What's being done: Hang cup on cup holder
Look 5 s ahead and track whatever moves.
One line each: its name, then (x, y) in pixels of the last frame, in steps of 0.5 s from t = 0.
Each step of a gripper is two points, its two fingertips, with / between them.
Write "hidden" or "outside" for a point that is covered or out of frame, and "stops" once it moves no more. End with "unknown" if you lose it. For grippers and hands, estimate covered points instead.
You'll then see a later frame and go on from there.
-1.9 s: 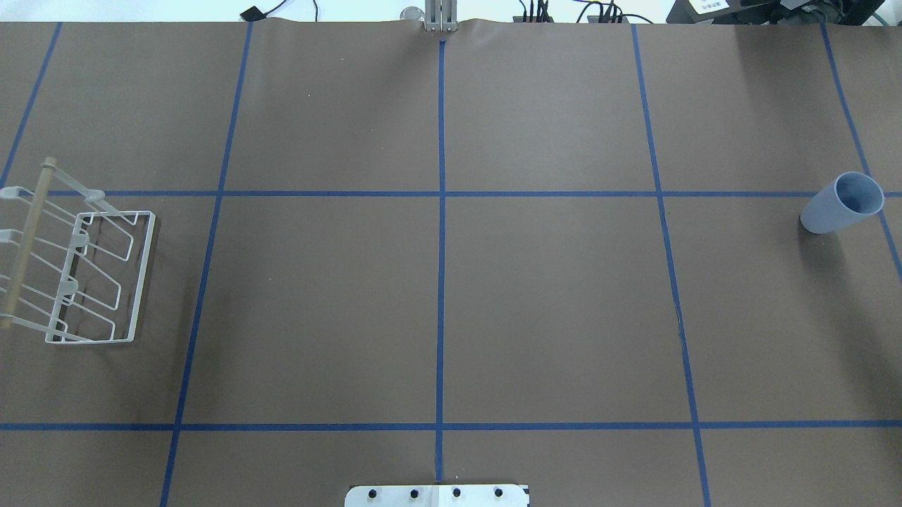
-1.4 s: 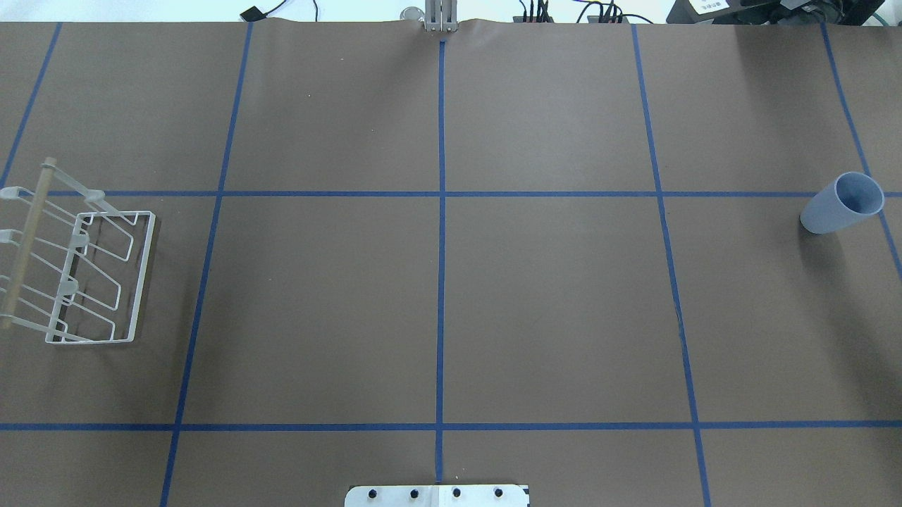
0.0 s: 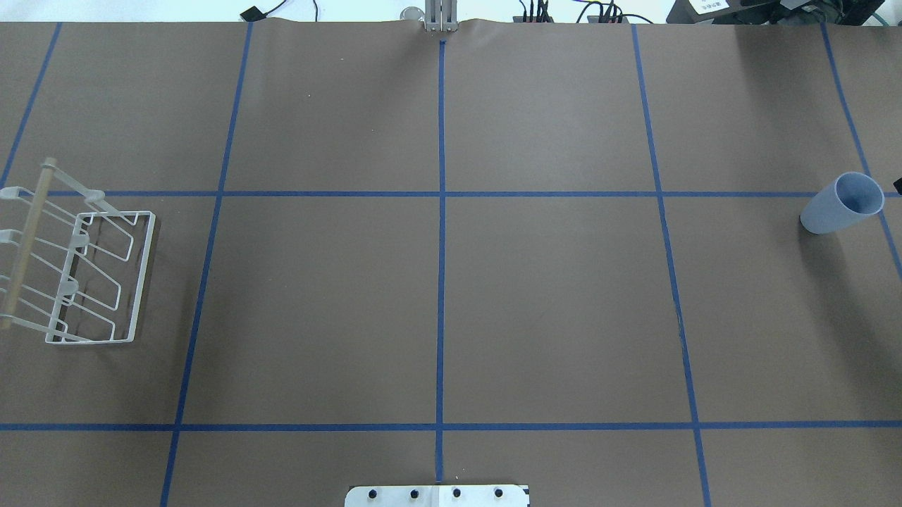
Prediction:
light blue cup: (841, 203) (841, 203) (841, 203) (845, 199) (843, 178) (802, 150) (699, 149) (602, 150) (545, 162) (487, 174) (450, 186)
robot's left gripper: outside outside outside outside outside outside outside/(4, 149) (109, 158)/(144, 134) (201, 170)/(236, 140) (259, 195)/(294, 160) (324, 228)/(345, 183)
robot's right gripper: (899, 190)/outside (865, 191)/outside (849, 202)/(895, 196) (858, 208)/(876, 206) (880, 172)/(882, 172) (833, 147)/(835, 147) (732, 150)/(734, 151) (624, 163)/(627, 164) (552, 197)/(554, 198) (493, 201)/(495, 203) (475, 211)/(477, 213)

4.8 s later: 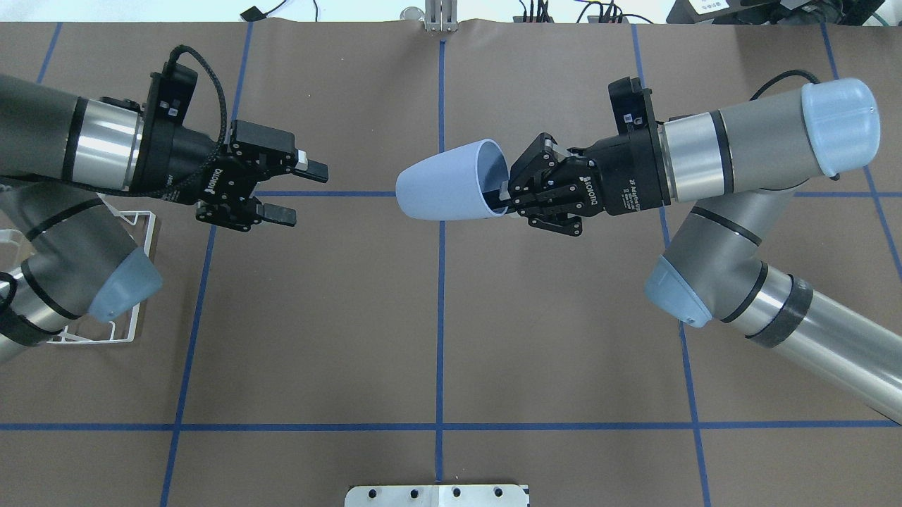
light blue cup: (452, 182) (446, 192) (439, 201) (432, 206) (426, 214) (426, 223) (432, 221) (424, 213) (392, 176) (348, 106) (274, 70)
robot's left gripper: (295, 216)/(324, 176) (363, 241)/(369, 186) (372, 239)/(359, 172) (383, 239)/(365, 169) (392, 254)/(374, 184) (397, 258)/(377, 190) (403, 250)/(388, 197) (400, 249)/(384, 196) (361, 201)/(344, 152) (318, 131)/(312, 91) (243, 80)/(258, 50)
robot's right gripper: (480, 206)/(482, 209) (467, 218)/(468, 221) (473, 230)/(474, 233) (467, 234)/(467, 237) (454, 244)/(454, 247) (451, 256)/(451, 260) (454, 244)/(457, 274) (502, 222)/(501, 281) (555, 192)/(550, 239) (632, 189)/(638, 205) (675, 178)/(690, 185)

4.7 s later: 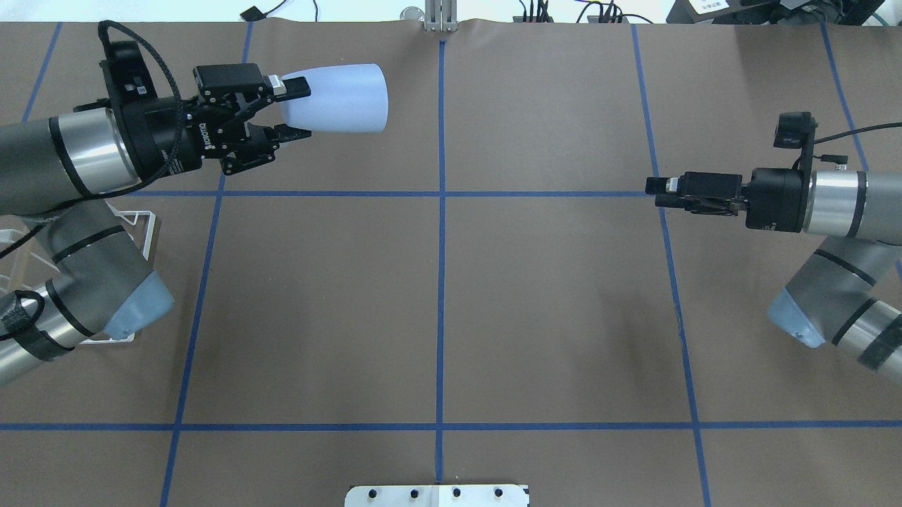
light blue cup: (335, 99) (243, 55) (145, 52) (79, 102) (65, 127) (67, 143) (70, 159) (77, 172) (86, 183) (92, 191) (108, 202)
robot's left gripper: (301, 120)/(303, 84) (202, 61)/(223, 34) (89, 50)/(126, 38) (18, 105)/(67, 108) (13, 125)/(61, 129) (25, 142)/(71, 144) (29, 148)/(73, 149) (38, 157)/(81, 158) (47, 169)/(90, 170) (57, 180)/(99, 181) (64, 183)/(105, 184)
robot's right gripper: (650, 184)/(661, 194) (690, 171)/(708, 179) (751, 171)/(781, 165) (826, 165)/(864, 154) (871, 158)/outside (900, 132)/outside stops

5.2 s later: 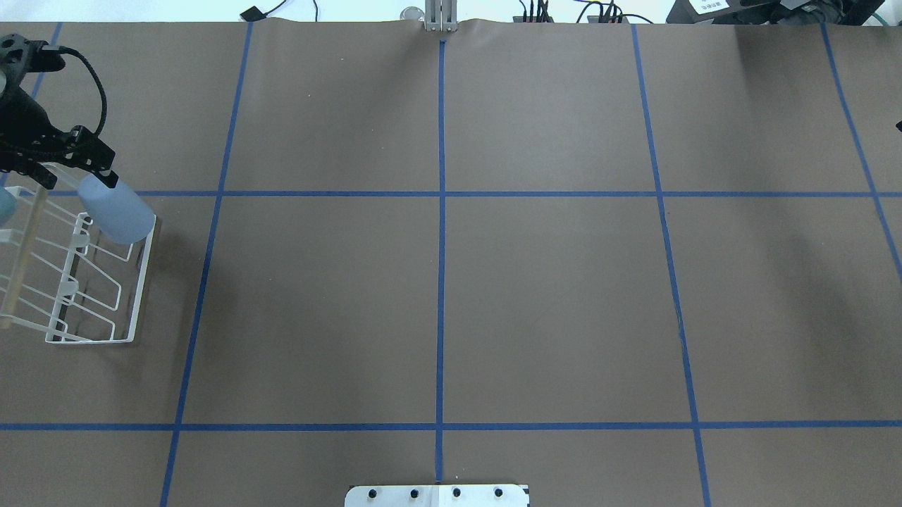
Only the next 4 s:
robot's left gripper: (59, 185)/(112, 184) (46, 187)/(103, 185) outside outside outside outside outside outside outside
robot's right gripper: outside outside (900, 130)/outside outside outside outside outside outside outside

